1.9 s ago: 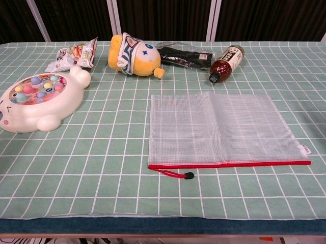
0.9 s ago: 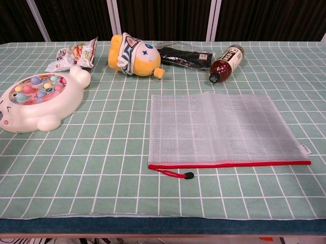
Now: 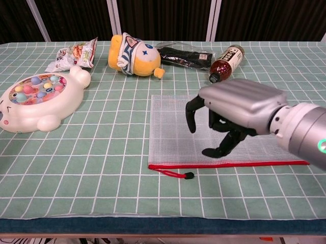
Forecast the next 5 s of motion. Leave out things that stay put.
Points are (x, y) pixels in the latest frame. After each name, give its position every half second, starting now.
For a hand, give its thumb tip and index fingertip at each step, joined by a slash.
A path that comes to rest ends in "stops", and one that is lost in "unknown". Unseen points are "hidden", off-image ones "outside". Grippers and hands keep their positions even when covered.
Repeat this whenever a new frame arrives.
mesh pouch with red zipper: (221, 131) (221, 131) (221, 131) (221, 131) (221, 131) (221, 131) (221, 130) (227, 127) (235, 114) (236, 106) (233, 104)
left robot hand: outside outside outside outside outside outside outside outside outside (14, 49)/(41, 14) (59, 54)/(83, 26)
right robot hand: (203, 152)/(193, 131) (184, 182)/(179, 167) (179, 181)/(176, 171) (179, 181)/(177, 172) (180, 181)/(178, 175) (180, 179)/(178, 173) (180, 167)/(178, 162) (187, 130)/(185, 126) (187, 75)/(185, 70) (181, 42)/(178, 37) (177, 36)/(175, 30)

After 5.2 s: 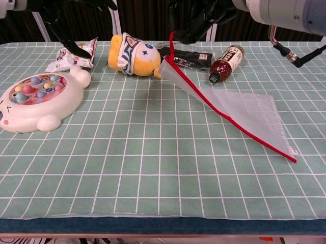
mesh pouch with red zipper: (233, 104) (232, 104) (231, 104) (231, 104) (231, 105) (231, 106) (229, 103) (225, 97) (218, 90) (210, 81) (202, 69)
left robot hand: (89, 56)/(111, 34) (132, 59)/(150, 37) (154, 64)/(169, 46) (163, 68)/(175, 51) (166, 66)/(175, 53) (168, 63)/(174, 54) (170, 58)/(175, 49) (169, 46)/(173, 37) (169, 35)/(172, 25) (171, 23)/(173, 13) (176, 16)/(177, 5)
right robot hand: (176, 35)/(174, 29) (175, 32)/(174, 26) (175, 30)/(173, 25) (176, 31)/(174, 25) (178, 32)/(175, 27) (178, 34)/(175, 29) (180, 34)/(178, 29) (185, 34)/(182, 28) (195, 32)/(193, 27) (206, 29)/(205, 23) (207, 23)/(209, 17)

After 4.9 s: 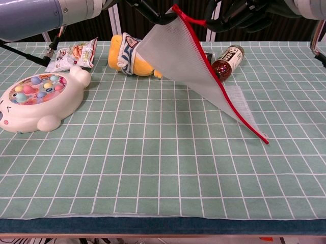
mesh pouch with red zipper: (202, 72) (203, 58) (194, 45) (192, 34) (196, 24) (203, 24) (206, 26) (206, 24) (205, 28) (200, 67) (211, 121)
right robot hand: (207, 24)/(208, 18) (210, 18)/(212, 11) (218, 18)/(221, 10) (238, 23)/(240, 16) (272, 25)/(276, 17) (304, 13)/(307, 6) (321, 5)/(324, 0) outside outside outside outside

